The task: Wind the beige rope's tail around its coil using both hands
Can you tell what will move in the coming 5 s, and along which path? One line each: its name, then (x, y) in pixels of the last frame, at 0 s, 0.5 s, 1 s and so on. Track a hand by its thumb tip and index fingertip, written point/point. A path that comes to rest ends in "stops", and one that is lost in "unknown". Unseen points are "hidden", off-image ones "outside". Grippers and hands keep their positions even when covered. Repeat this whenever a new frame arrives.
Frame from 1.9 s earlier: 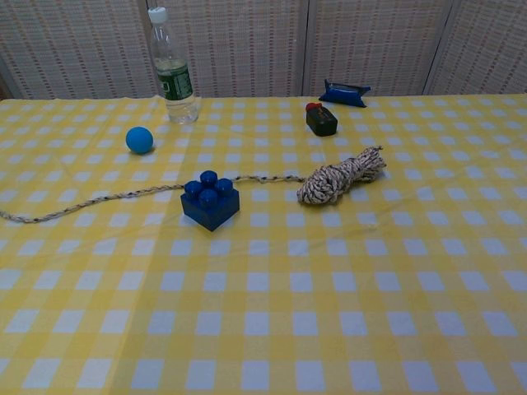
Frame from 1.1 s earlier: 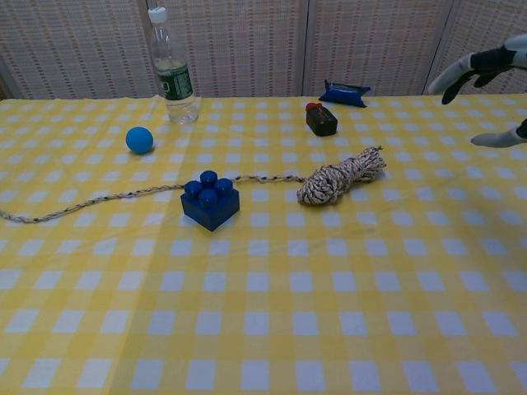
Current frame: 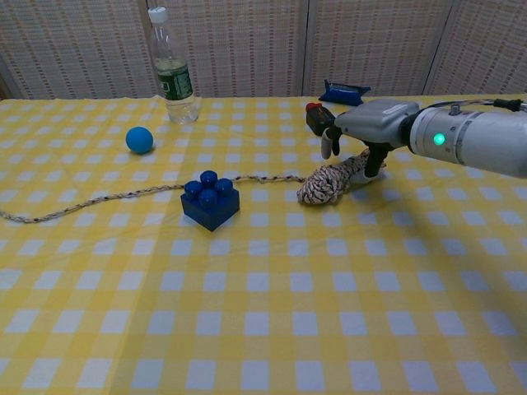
beige rope coil with tail: (336, 178) (337, 179) (336, 181) (352, 146) (362, 123) (351, 125) (346, 129) (348, 134) (350, 139) (351, 142) (352, 145)
left robot hand: outside outside outside outside outside (9, 179)/(22, 163) (38, 196)/(49, 181) (60, 209)/(68, 195) (65, 214)/(72, 203) (66, 217)/(69, 208) (65, 217)/(67, 210)
right robot hand: (350, 179)/(325, 157) (351, 183)/(333, 165) (348, 188)/(334, 167) (361, 154)/(349, 131) (368, 132)/(357, 108) (356, 134)/(347, 110) (351, 138)/(342, 113) (353, 144)/(344, 119) (355, 148)/(346, 123) (356, 151)/(347, 126) (357, 153)/(348, 129)

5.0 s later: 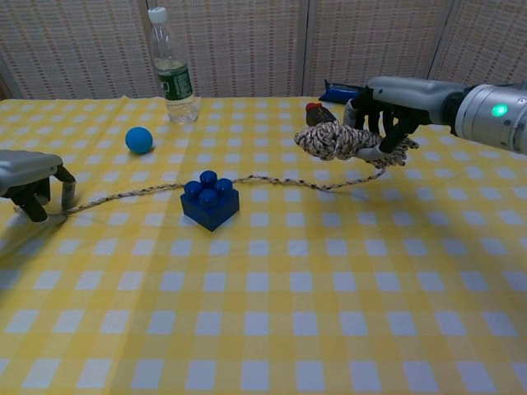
beige rope coil with tail: (352, 145) (352, 145) (355, 133) (356, 115) (358, 90) (319, 57) (229, 54) (190, 50) (170, 52) (210, 9) (98, 36)
left robot hand: (65, 217)/(67, 210) (64, 215)/(63, 208) (56, 200)/(50, 196) (52, 175)/(41, 173) (54, 141)/(42, 138) (58, 15)/(44, 10) outside outside outside outside (58, 58)/(47, 52)
right robot hand: (357, 153)/(348, 129) (357, 154)/(348, 129) (359, 142)/(351, 117) (361, 125)/(352, 100) (363, 101)/(357, 74) (326, 69)/(319, 38) (238, 64)/(233, 31) (204, 63)/(201, 29) (189, 70)/(183, 31) (227, 12)/(219, 5) outside

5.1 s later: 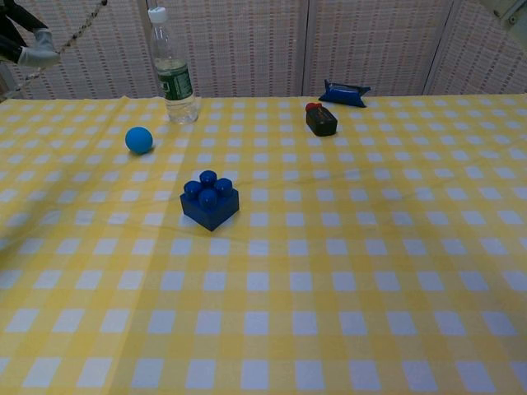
beige rope coil with tail: (68, 45) (80, 56) (161, 50) (212, 12) (196, 6) (177, 25) (180, 12) (72, 49) (62, 49) (247, 2) (216, 2)
left robot hand: (58, 58)/(47, 52) (42, 82)/(30, 77) (36, 45)/(22, 41) outside outside outside outside (79, 51)/(68, 44) (61, 59)/(49, 53) (44, 0)/(33, 0) outside
right robot hand: outside outside outside (236, 3)/(229, 0) (210, 19)/(203, 0) (199, 45)/(192, 7) (221, 20)/(210, 0) outside outside outside (221, 5)/(212, 0)

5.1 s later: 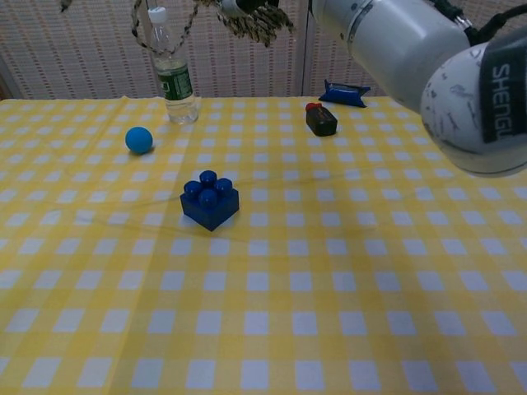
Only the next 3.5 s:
beige rope coil with tail: (210, 2) (168, 20) (148, 29) (169, 13) (199, 3) (242, 3) (305, 6) (350, 8)
left robot hand: outside outside outside (98, 8)/(86, 0) (88, 28)/(100, 7) (55, 57)/(84, 12) outside outside
right robot hand: (221, 5)/(212, 0) (185, 34)/(179, 5) (173, 50)/(165, 4) (178, 26)/(169, 1) (187, 5)/(180, 0) outside (313, 0)/(305, 0) (329, 0)/(320, 0)

